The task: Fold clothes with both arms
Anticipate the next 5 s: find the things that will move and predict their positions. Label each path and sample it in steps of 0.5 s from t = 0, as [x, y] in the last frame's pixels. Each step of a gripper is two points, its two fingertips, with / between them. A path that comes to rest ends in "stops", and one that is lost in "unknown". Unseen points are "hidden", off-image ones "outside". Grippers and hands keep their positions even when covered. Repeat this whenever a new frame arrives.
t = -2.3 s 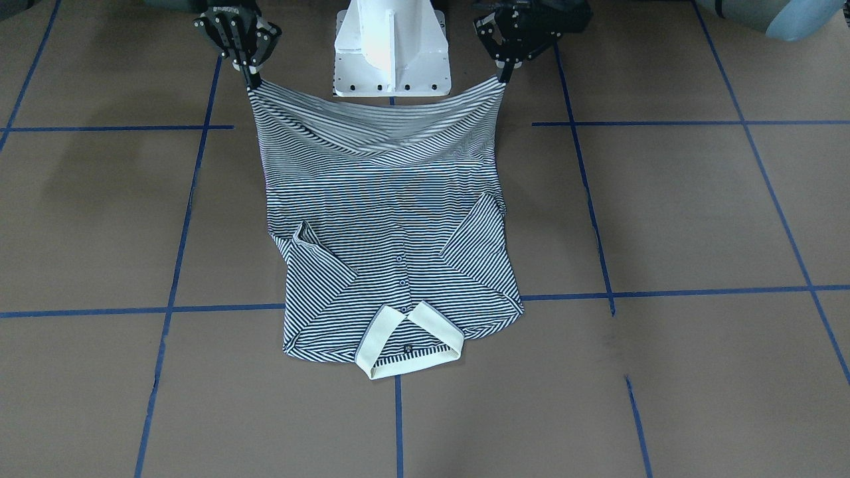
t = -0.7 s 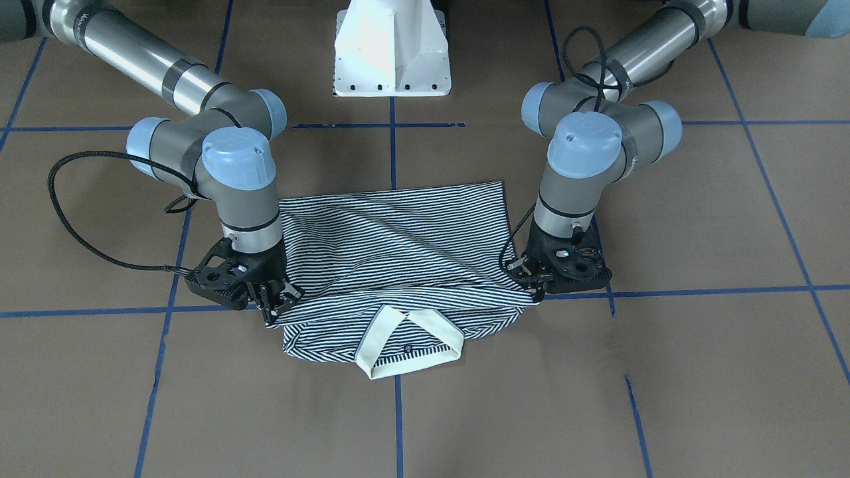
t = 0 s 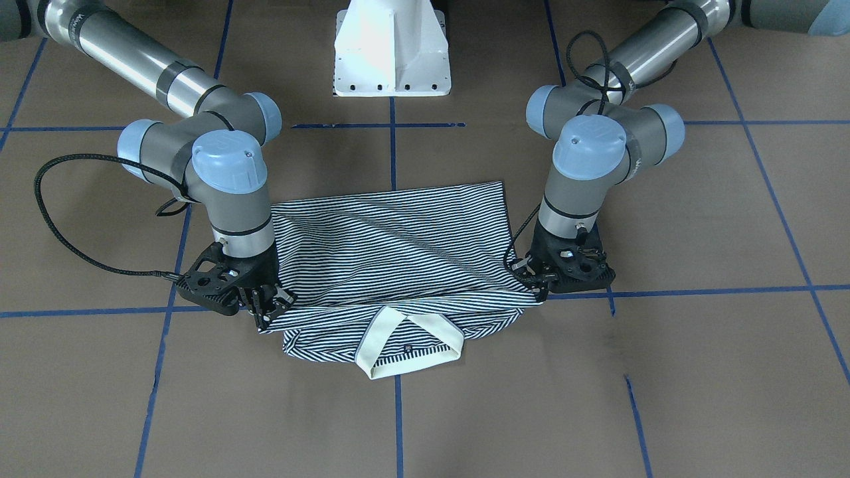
robot's left gripper: [538, 297]/[537, 297] [534, 282]/[533, 282] [530, 257]/[530, 257] [532, 255]/[531, 255] [538, 270]/[538, 270] [529, 268]/[528, 268] [534, 267]/[522, 266] [559, 231]/[513, 222] [537, 186]/[499, 181] [508, 192]/[487, 190] [504, 194]/[484, 193]
robot's right gripper: [267, 328]/[266, 327] [270, 315]/[270, 314] [268, 293]/[267, 292] [263, 293]/[262, 293] [259, 322]/[258, 322] [270, 322]/[269, 322] [279, 323]/[259, 318] [246, 302]/[192, 301] [235, 294]/[181, 294] stops

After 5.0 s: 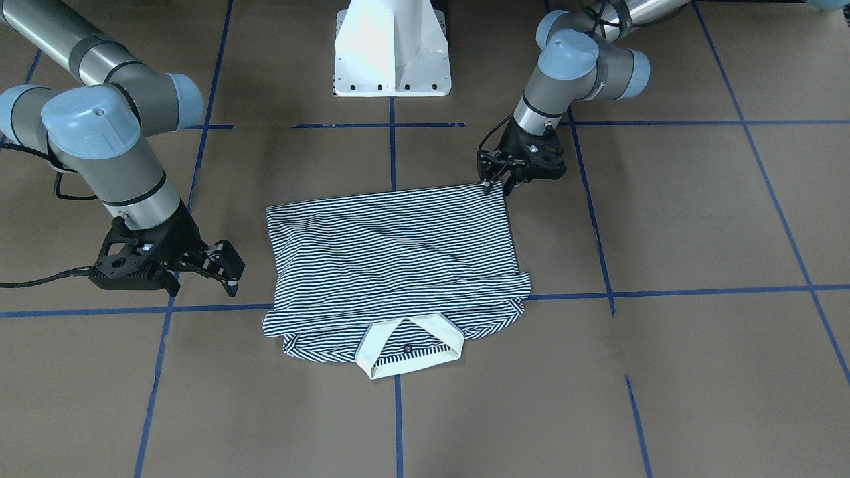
striped polo shirt with white collar: [396, 276] [420, 285] [445, 293] [469, 303] [494, 325] [517, 344] [517, 344] [517, 344] [517, 344] [518, 344] [467, 326]
robot's left gripper: [504, 194]/[484, 193] [494, 193]/[491, 193] [525, 218]/[525, 218] [617, 335]/[616, 335] [646, 432]/[643, 432] [699, 421]/[652, 413] [707, 413]/[646, 399] [704, 413]/[643, 400] [704, 413]/[643, 400] [704, 412]/[643, 398] [696, 409]/[636, 395]
robot's right gripper: [234, 294]/[180, 294] [234, 294]/[180, 294] [234, 295]/[180, 294] [235, 294]/[181, 294] [243, 294]/[190, 293] [316, 326]/[268, 316] [388, 351]/[361, 341] [415, 345]/[388, 335] [414, 340]/[388, 330] [404, 334]/[401, 333] [366, 308]/[364, 308]

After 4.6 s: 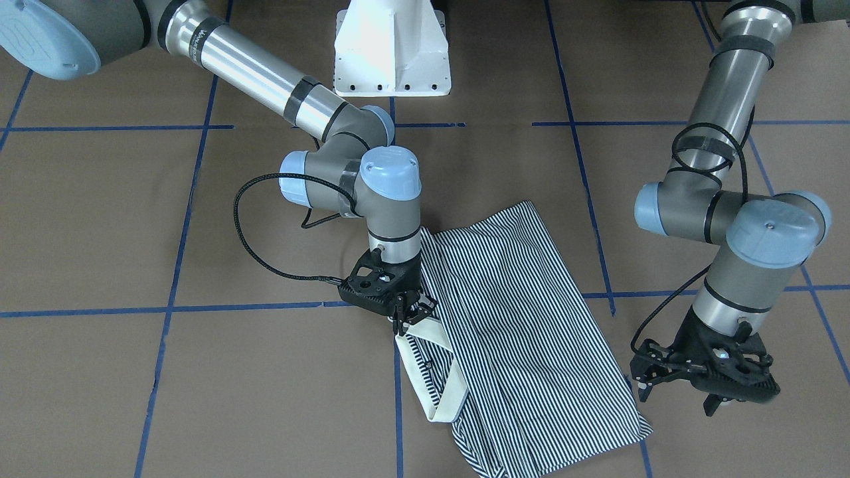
striped polo shirt with white collar: [518, 344] [455, 322] [409, 305] [404, 302] [399, 300] stops
robot's left gripper: [703, 412]/[643, 398] [694, 408]/[634, 395] [688, 402]/[628, 388] [682, 396]/[623, 382] [675, 391]/[617, 377] [670, 389]/[613, 375] [667, 387]/[610, 374] stops
robot's right gripper: [403, 331]/[401, 331] [353, 299]/[351, 298] [304, 255]/[302, 255] [296, 245]/[277, 242] [314, 199]/[264, 196] [360, 171]/[313, 172] [367, 169]/[336, 172] [362, 171]/[340, 174] [365, 169]/[344, 173] [374, 174]/[355, 179] [368, 176]/[360, 178]

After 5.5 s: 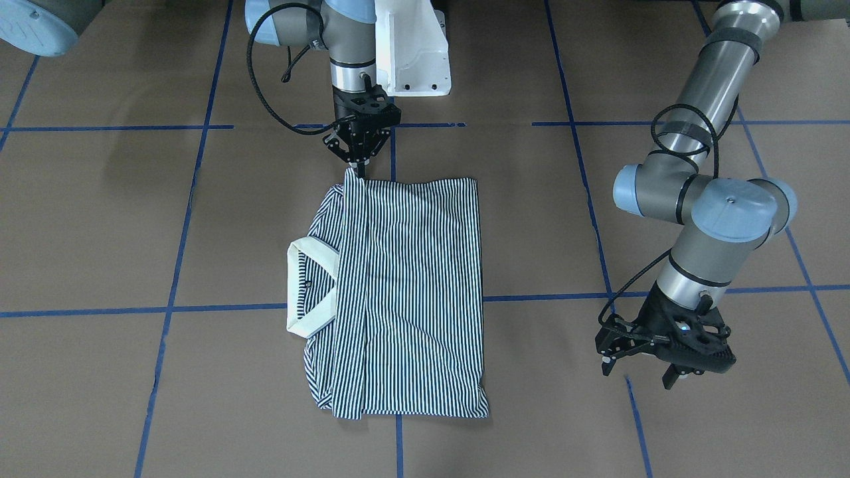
robot's left gripper: [662, 385]/[606, 372] [656, 383]/[600, 370] [647, 379]/[592, 366] [644, 378]/[590, 365] stops
robot's right gripper: [361, 177]/[361, 177] [339, 176]/[339, 176] [313, 173]/[313, 173] [325, 166]/[304, 169] [341, 175]/[299, 182] [335, 192]/[311, 196] [337, 208]/[317, 211] stops

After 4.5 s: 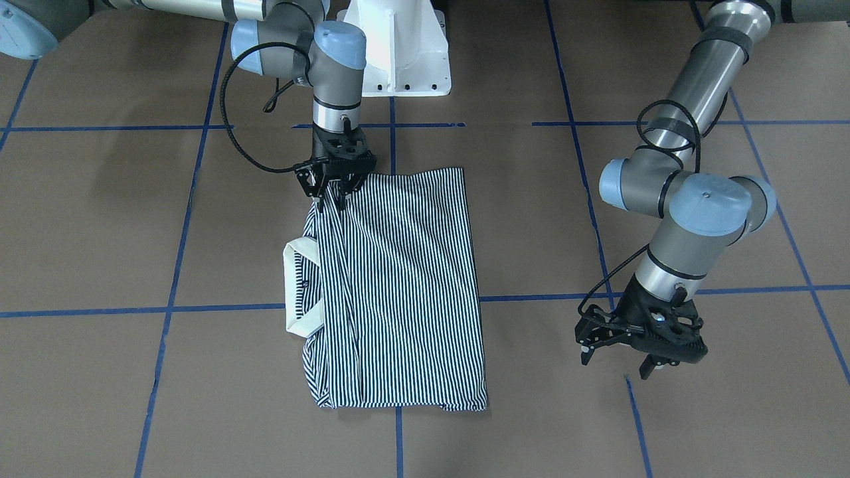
robot's right gripper: [341, 209]/[322, 212] [339, 209]/[323, 211] [332, 211]/[318, 213] [321, 214]/[306, 216] [293, 210]/[278, 211] [301, 207]/[281, 208] [340, 232]/[317, 234] [348, 246]/[316, 248] [335, 257]/[306, 258] [300, 274]/[269, 275] [266, 287]/[233, 289]

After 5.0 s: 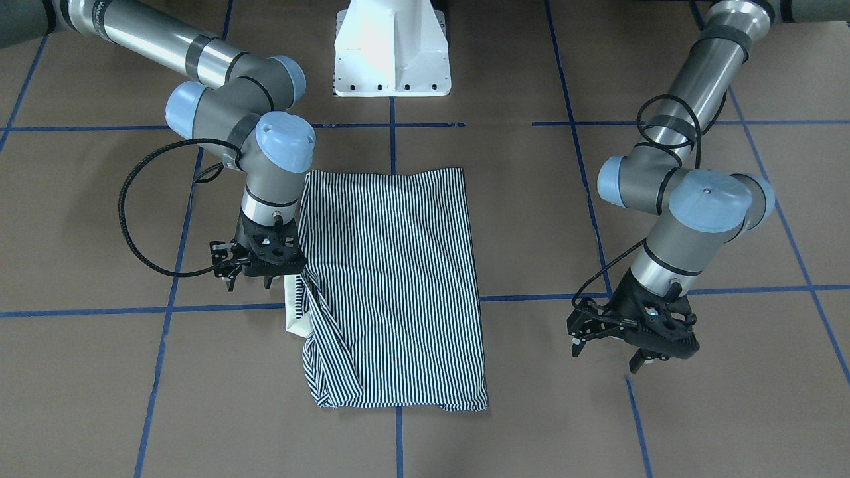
striped polo shirt with white collar: [389, 289] [389, 289] [389, 289] [389, 289] [389, 289] [373, 299] [358, 307] [348, 311] [342, 314] stops
robot's left gripper: [628, 369]/[575, 354] [628, 369]/[575, 354] [624, 367]/[571, 350] [621, 365]/[569, 348] [622, 364]/[570, 348] [621, 364]/[569, 348] [621, 365]/[569, 348] [621, 364]/[568, 348] [619, 364]/[566, 346] [591, 334]/[541, 317] [508, 250]/[466, 234]
robot's right gripper: [267, 288]/[234, 290] [313, 302]/[278, 304] [335, 314]/[301, 316] [335, 317]/[302, 320] [339, 316]/[307, 320] [321, 327]/[287, 332] [259, 356]/[222, 360] [237, 371]/[196, 377] [216, 382]/[172, 389] [245, 338]/[185, 344] [265, 242]/[214, 239]

